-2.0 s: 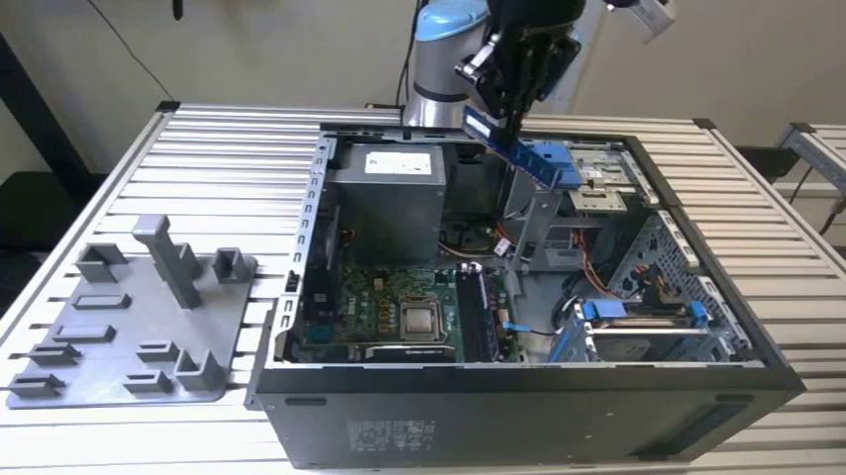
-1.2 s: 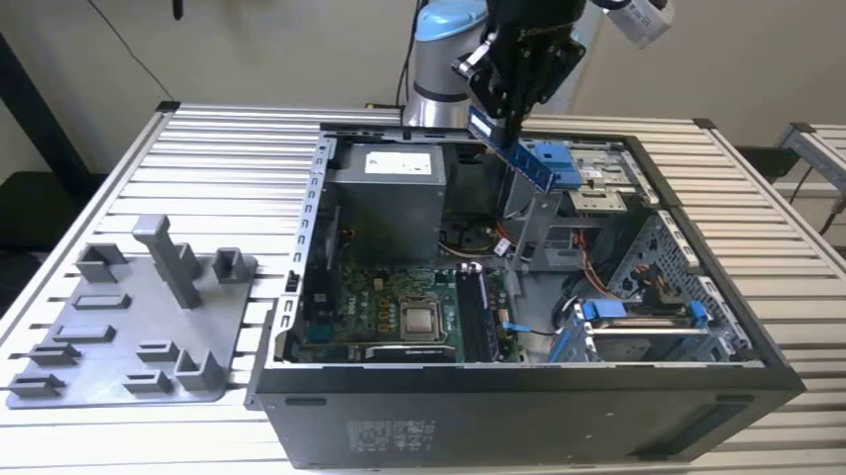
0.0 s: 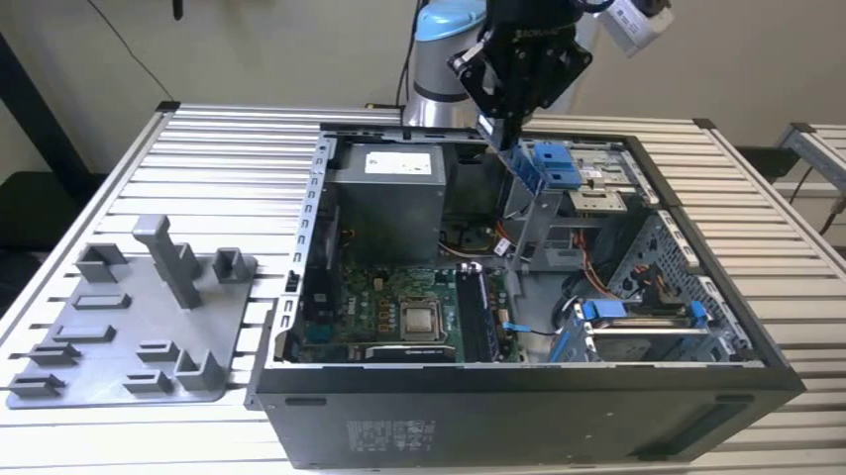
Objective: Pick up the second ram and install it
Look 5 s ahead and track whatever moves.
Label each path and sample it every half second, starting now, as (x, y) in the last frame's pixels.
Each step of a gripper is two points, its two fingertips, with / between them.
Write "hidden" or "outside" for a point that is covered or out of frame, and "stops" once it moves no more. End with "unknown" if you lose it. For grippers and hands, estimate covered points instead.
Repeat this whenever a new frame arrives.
blue RAM stick: (509, 153) (509, 155) (509, 157) (509, 159) (508, 161) (508, 164) (508, 166) (508, 170) (508, 173) (508, 178) (509, 184)
gripper: (505, 141)/(501, 142) (505, 142)/(501, 143) (506, 143)/(502, 143) (506, 144)/(502, 144) (506, 144)/(502, 144) (506, 145)/(502, 145) (506, 145)/(502, 145) (505, 147)/(501, 147) (505, 150)/(501, 150) (506, 155)/(502, 155) (509, 162)/(505, 162)

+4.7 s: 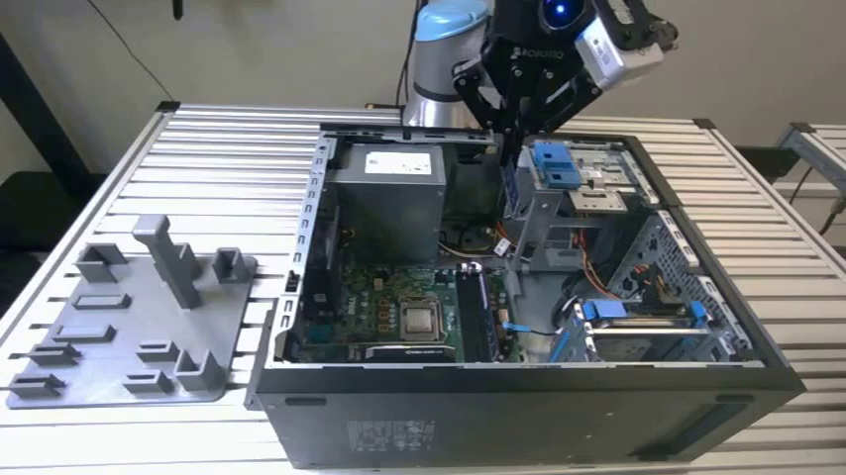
blue RAM stick: (509, 181) (510, 187) (510, 191) (511, 192) (512, 194) (511, 200) (510, 206) (509, 212) (507, 218) (506, 224) (505, 230)
gripper: (508, 158)/(503, 158) (510, 165)/(506, 165) (510, 169)/(505, 169) (510, 170)/(505, 170) (510, 172)/(505, 171) (510, 176)/(506, 176) (510, 182)/(505, 181) (508, 189)/(504, 188) (506, 194)/(502, 194) (505, 200)/(501, 200) (504, 208)/(500, 207)

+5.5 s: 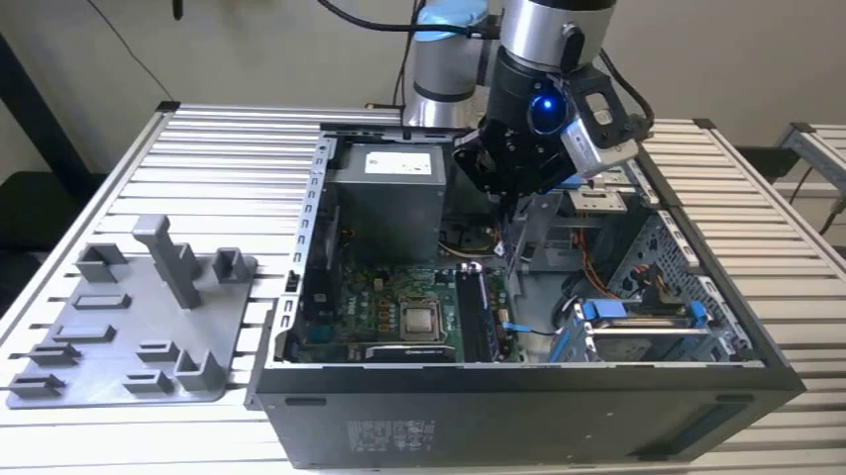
blue RAM stick: (506, 236) (507, 239) (507, 243) (505, 247) (504, 251) (503, 253) (501, 258) (498, 263) (495, 267) (491, 271) (488, 276)
gripper: (505, 213)/(501, 213) (507, 216)/(503, 216) (506, 220)/(502, 220) (503, 224)/(500, 224) (503, 227)/(499, 227) (502, 230)/(498, 230) (501, 233)/(497, 233) (499, 239)/(496, 239) (497, 244)/(494, 244) (493, 248)/(489, 248) (489, 253)/(485, 253)

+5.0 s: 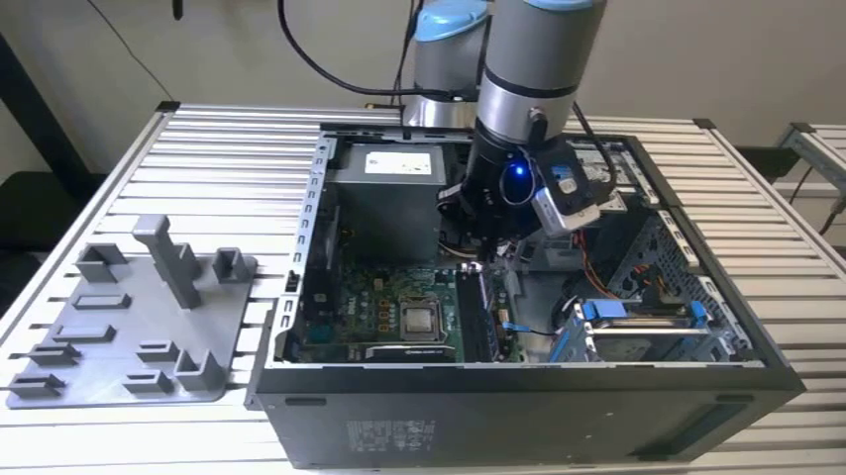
blue RAM stick: (488, 276) (483, 280) (479, 284) (475, 288) (473, 293) (471, 298) (468, 303) (468, 305) stops
gripper: (489, 253)/(485, 253) (483, 259)/(480, 259) (477, 261)/(474, 261) (474, 265)/(470, 265) (471, 270)/(467, 270) (469, 276)/(466, 276) (470, 283)/(466, 283) (469, 287)/(466, 287) (470, 291)/(467, 291) stops

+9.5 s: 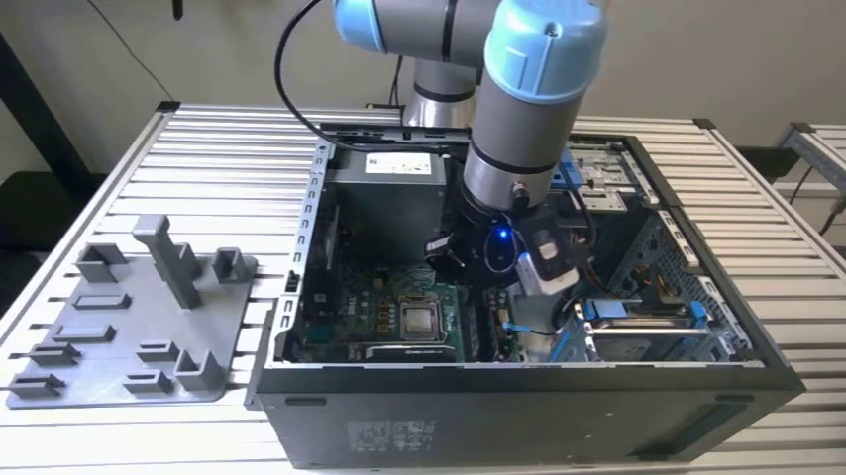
gripper: (475, 298)/(471, 298) (476, 298)/(472, 298) (476, 298)/(472, 298) (475, 300)/(472, 300) (475, 299)/(471, 299) (474, 297)/(471, 297) (474, 298)/(471, 298) (474, 299)/(471, 299) (475, 299)/(470, 299) (479, 293)/(469, 293) (482, 282)/(471, 282)

